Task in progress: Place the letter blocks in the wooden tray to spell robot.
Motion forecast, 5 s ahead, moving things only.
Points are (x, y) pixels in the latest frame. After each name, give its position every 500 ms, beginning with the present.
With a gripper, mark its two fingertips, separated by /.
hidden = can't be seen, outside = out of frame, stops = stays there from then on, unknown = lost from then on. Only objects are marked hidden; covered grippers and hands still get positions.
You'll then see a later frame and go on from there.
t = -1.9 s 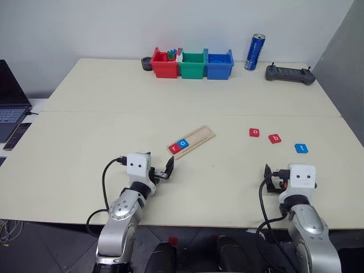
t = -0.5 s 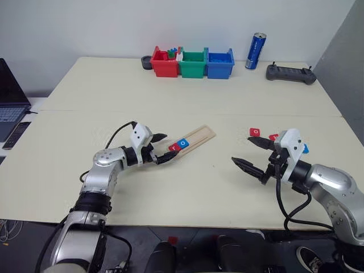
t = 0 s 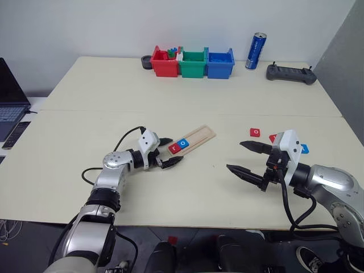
wooden tray: (191, 142) (193, 142) (205, 153) (214, 169) (216, 176) stops
red letter r block: (175, 148) (176, 147) (186, 155) (192, 168) (195, 172) stops
blue letter o block: (183, 143) (186, 142) (198, 152) (205, 167) (208, 173) stops
red letter b block: (275, 139) (275, 139) (277, 139) (276, 139) (276, 139) (276, 139) (274, 138) (274, 138) (275, 138) (277, 153) (275, 166)
left gripper: (173, 140)/(184, 156) (175, 140)/(185, 155) (187, 148)/(193, 165) (195, 159)/(196, 180) (198, 164)/(198, 185) (201, 160)/(201, 184) (205, 145)/(211, 169) (206, 143)/(214, 166) (203, 144)/(212, 167) (203, 150)/(210, 176) (204, 150)/(211, 177)
right gripper: (226, 165)/(239, 143) (226, 161)/(240, 140) (234, 166)/(247, 144) (246, 179)/(256, 154) (250, 182)/(259, 156) (251, 175)/(263, 151) (263, 147)/(290, 134) (264, 139)/(291, 133) (269, 139)/(283, 137) (272, 154)/(283, 152) (268, 162)/(285, 162)

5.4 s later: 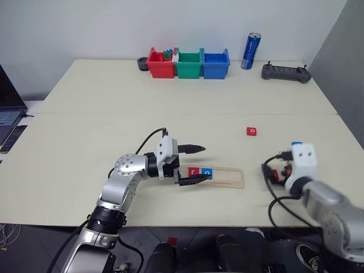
red letter b block: (272, 175) (272, 175) (271, 175) (270, 174) (242, 169) (225, 171) (222, 173) stops
left gripper: (206, 148)/(212, 175) (206, 150)/(212, 177) (207, 151)/(212, 178) (208, 152)/(212, 180) (201, 158)/(207, 184) (197, 160)/(203, 187) (196, 158)/(204, 184) (196, 158)/(204, 185) (198, 152)/(206, 178) (198, 148)/(206, 174) (197, 149)/(204, 175)
right gripper: (263, 167)/(286, 167) (268, 160)/(288, 152) (268, 172)/(278, 162) (267, 180)/(268, 168) (239, 176)/(241, 164) (221, 177)/(223, 165) (220, 180)/(221, 167) (218, 187)/(221, 164) (232, 154)/(248, 143) (240, 134)/(263, 131) (245, 134)/(261, 133)

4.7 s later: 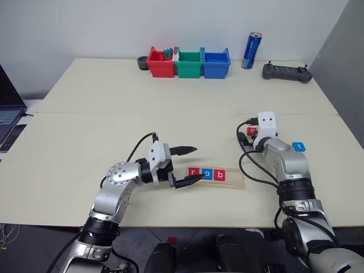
red letter o block: (251, 131) (254, 133) (264, 145) (267, 159) (271, 173) (270, 175) (269, 173) (251, 163) (233, 173) (233, 176) (233, 176)
left gripper: (197, 149)/(205, 174) (196, 149)/(204, 175) (198, 151)/(206, 177) (201, 151)/(208, 178) (203, 152)/(210, 179) (205, 152)/(211, 179) (204, 152)/(210, 179) (202, 153)/(208, 180) (200, 158)/(206, 185) stops
right gripper: (240, 134)/(262, 132) (248, 135)/(260, 134) (255, 145)/(265, 139) (254, 157)/(262, 143) (252, 169)/(259, 146) (268, 187)/(268, 162) (266, 179)/(264, 167) (247, 169)/(247, 158) (227, 179)/(229, 167) (229, 183)/(230, 168) (231, 184)/(232, 168)

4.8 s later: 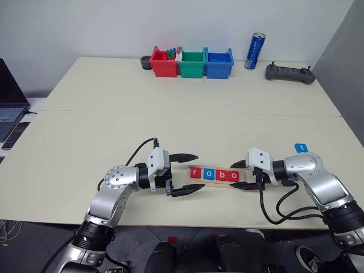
red letter b block: (222, 175) (222, 175) (222, 175) (219, 175) (216, 175) stops
red letter o block: (233, 176) (233, 176) (233, 176) (230, 176) (227, 176) stops
blue letter t block: (301, 148) (301, 148) (301, 148) (301, 148) (301, 148) (302, 149) (302, 149) (300, 148) (296, 151) (283, 163) (273, 175)
left gripper: (198, 157)/(205, 185) (199, 157)/(205, 185) (199, 157)/(205, 185) (193, 160)/(199, 186) (185, 162)/(193, 188) (183, 165)/(192, 190) (184, 164)/(193, 190) (187, 163)/(196, 189) (185, 165)/(195, 191) stops
right gripper: (229, 185)/(230, 167) (234, 182)/(235, 170) (238, 179)/(239, 174) (236, 177)/(237, 175) (232, 175)/(233, 173) (240, 171)/(242, 168) (266, 159)/(278, 154) (285, 146)/(308, 146) (286, 151)/(302, 150) (277, 163)/(289, 162) (264, 163)/(281, 157)

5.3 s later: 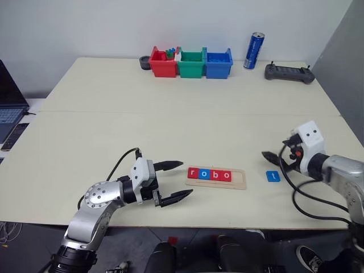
blue letter t block: (273, 176) (268, 174) (261, 171) (248, 167) (243, 170) (237, 173) stops
right gripper: (262, 152)/(283, 141) (259, 169)/(268, 154) (256, 173)/(260, 160) (246, 173)/(248, 161) (241, 176)/(242, 164) (235, 180)/(236, 167) (235, 187)/(235, 167) (243, 180)/(245, 161) (242, 177)/(243, 169) (239, 175)/(239, 173) (249, 196)/(249, 171)

